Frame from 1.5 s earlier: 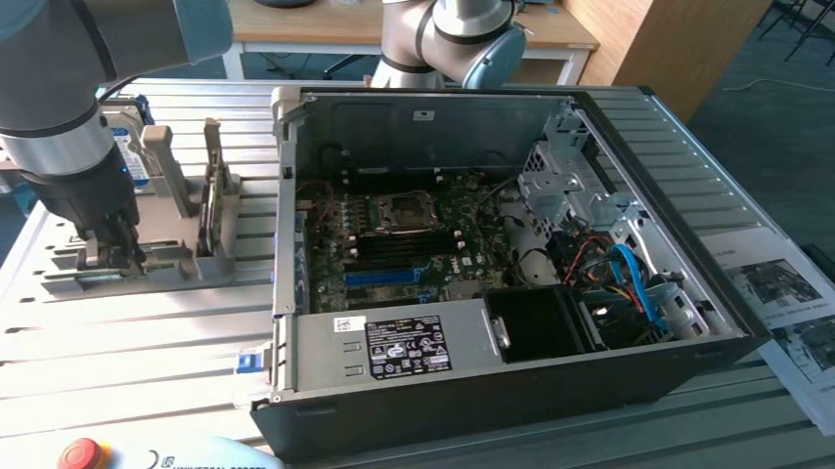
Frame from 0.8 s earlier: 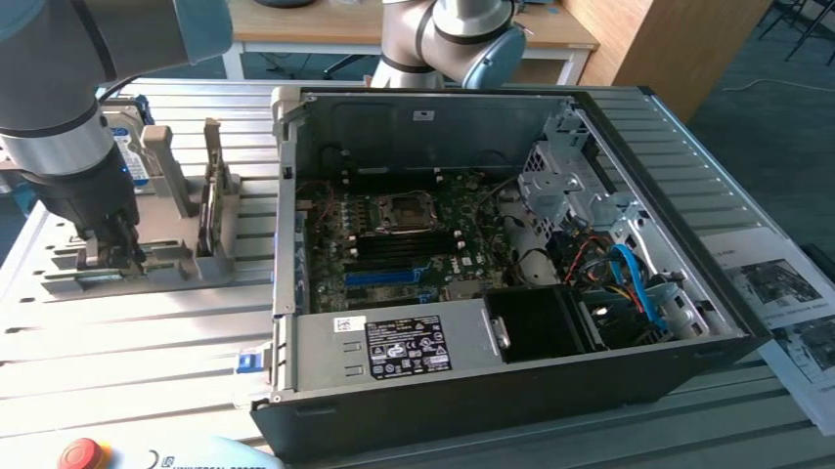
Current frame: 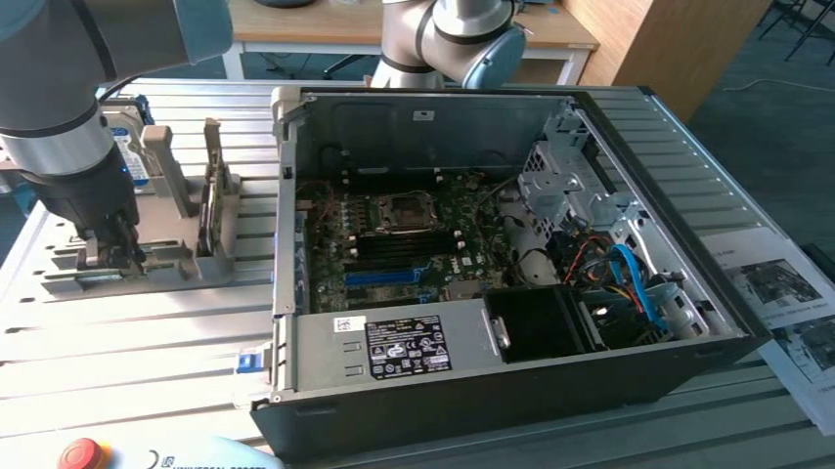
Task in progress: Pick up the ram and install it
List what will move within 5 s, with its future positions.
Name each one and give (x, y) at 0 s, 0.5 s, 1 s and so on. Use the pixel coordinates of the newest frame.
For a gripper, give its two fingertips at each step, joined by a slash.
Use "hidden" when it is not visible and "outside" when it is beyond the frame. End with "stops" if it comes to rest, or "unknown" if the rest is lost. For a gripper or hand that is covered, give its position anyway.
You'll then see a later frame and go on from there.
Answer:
green RAM stick: (110, 274) (110, 274) (110, 274) (110, 274) (110, 274) (109, 273) (108, 271) (107, 268) (104, 264) (101, 259) (97, 253)
gripper: (137, 264)/(135, 274) (136, 266)/(135, 272) (136, 269)/(135, 270) (136, 269)/(135, 270) (136, 268)/(135, 270) (136, 268)/(135, 270) (135, 267)/(135, 268) (133, 264)/(133, 265) (130, 259)/(130, 261) (127, 255)/(127, 256) (124, 249)/(123, 250)

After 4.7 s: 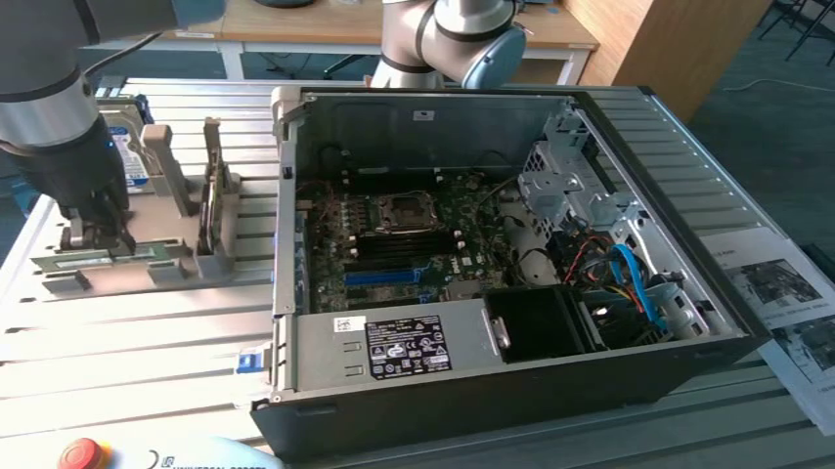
green RAM stick: (99, 257) (96, 251) (91, 245) (86, 238) (80, 230) (75, 222) (69, 212) (63, 203) (57, 194) (51, 184) (46, 176)
gripper: (126, 253)/(126, 254) (122, 247)/(122, 248) (118, 240)/(118, 242) (114, 234)/(113, 235) (109, 226)/(108, 227) (103, 217)/(103, 218) (97, 208)/(97, 209) (92, 199)/(91, 200) (87, 190)/(86, 192) (81, 181)/(80, 182) (75, 171)/(74, 173)

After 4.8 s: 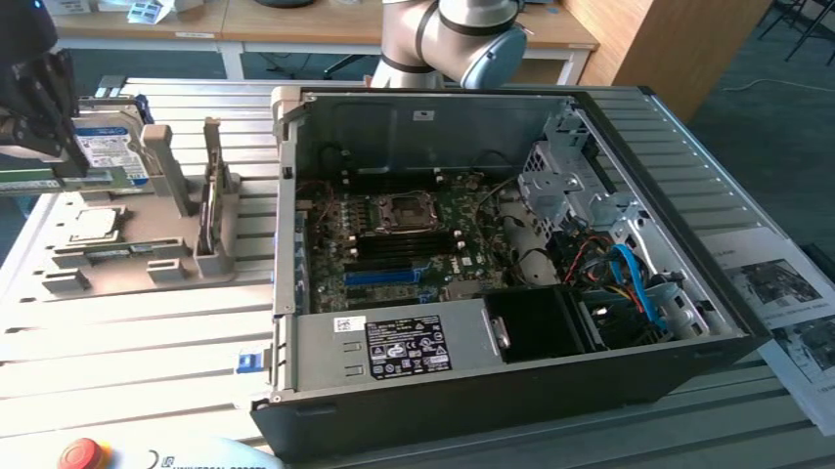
green RAM stick: (47, 179) (44, 173) (40, 168) (37, 163) (34, 158) (36, 157) stops
gripper: (77, 175)/(76, 176) (72, 167)/(71, 168) (67, 159)/(66, 161) (66, 158)/(66, 160) (63, 153)/(62, 155) (63, 153)/(62, 154) (67, 153)/(66, 154) stops

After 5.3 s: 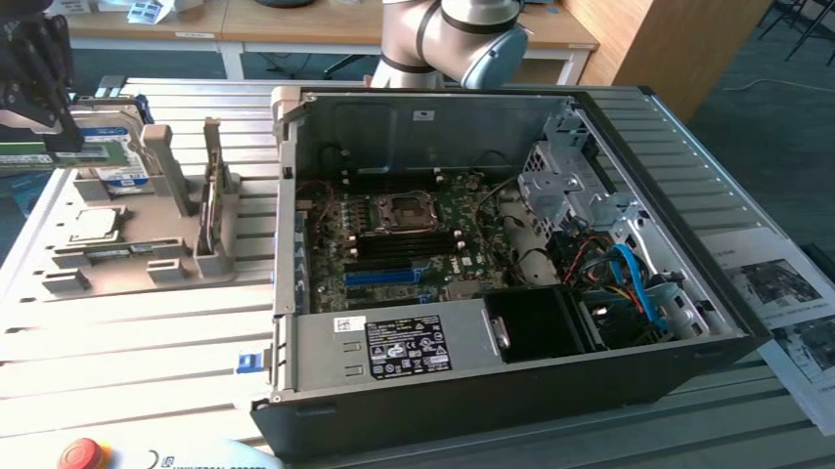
green RAM stick: (42, 155) (52, 155) (66, 155) (84, 155) (99, 154) (114, 154) (129, 153) (144, 152) (140, 147) (137, 142) (137, 141)
gripper: (72, 151)/(71, 152) (80, 150)/(80, 152) (95, 150)/(95, 151) (115, 150)/(115, 151) (136, 149)/(136, 150) (156, 149)/(156, 150) (174, 148)/(173, 149) (176, 148)/(176, 149) (175, 145)/(175, 146) (172, 137)/(172, 138) (172, 136)/(171, 137)

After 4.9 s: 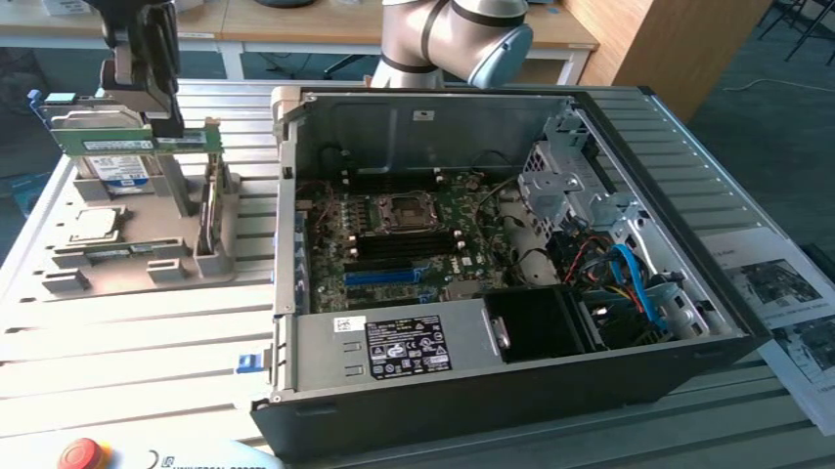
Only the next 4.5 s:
green RAM stick: (137, 141) (139, 141) (150, 141) (167, 141) (197, 140) (228, 140) (258, 139) (280, 139) (301, 138) (323, 138)
gripper: (172, 136)/(171, 137) (172, 136)/(172, 137) (182, 136)/(182, 137) (200, 135)/(200, 137) (249, 134)/(249, 136) (268, 134)/(268, 135) (288, 134)/(288, 135) (307, 133)/(307, 134) (328, 133)/(328, 134) (350, 132)/(351, 133)

